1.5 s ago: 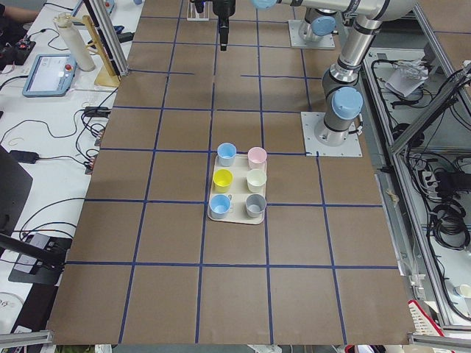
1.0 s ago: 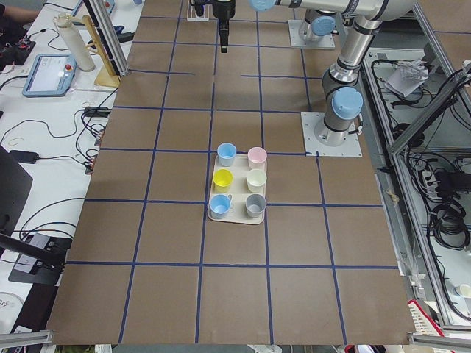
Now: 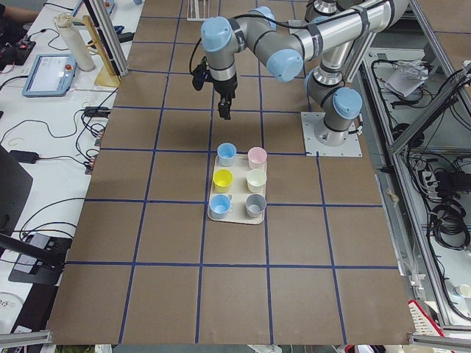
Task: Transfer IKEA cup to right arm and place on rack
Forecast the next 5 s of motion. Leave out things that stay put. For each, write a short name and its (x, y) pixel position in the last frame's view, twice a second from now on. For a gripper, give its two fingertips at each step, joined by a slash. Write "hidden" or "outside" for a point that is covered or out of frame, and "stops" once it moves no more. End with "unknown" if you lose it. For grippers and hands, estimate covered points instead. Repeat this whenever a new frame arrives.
grey cup: (255, 205) (255, 205) (255, 205) (255, 205) (255, 205) (255, 205) (255, 205) (256, 197) (256, 186) (257, 176) (245, 122)
robot's left gripper: (228, 118)/(232, 98) (242, 167)/(249, 144) (245, 208)/(253, 185) (248, 218)/(253, 195) (249, 223)/(252, 201) (251, 223)/(255, 201) (253, 220)/(256, 207) (254, 214)/(254, 213) (255, 209)/(255, 208) (254, 184)/(254, 183) (236, 118)/(236, 117)

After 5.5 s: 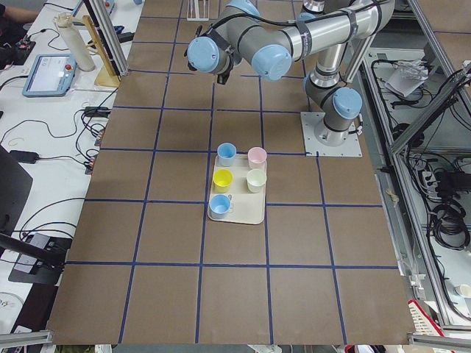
grey cup: (232, 60) (233, 43) (234, 25) (236, 11) (239, 9) stops
robot's left gripper: (229, 56)/(229, 56) (223, 16)/(223, 16) outside outside outside stops

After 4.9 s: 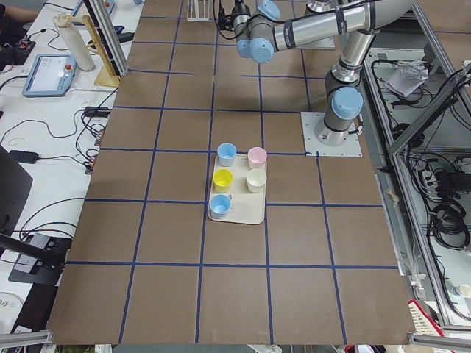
robot's left gripper: outside outside outside outside outside outside (232, 2)/outside (226, 32)/(222, 11) (225, 53)/(220, 31) (225, 82)/(222, 60) (220, 68)/(222, 52)

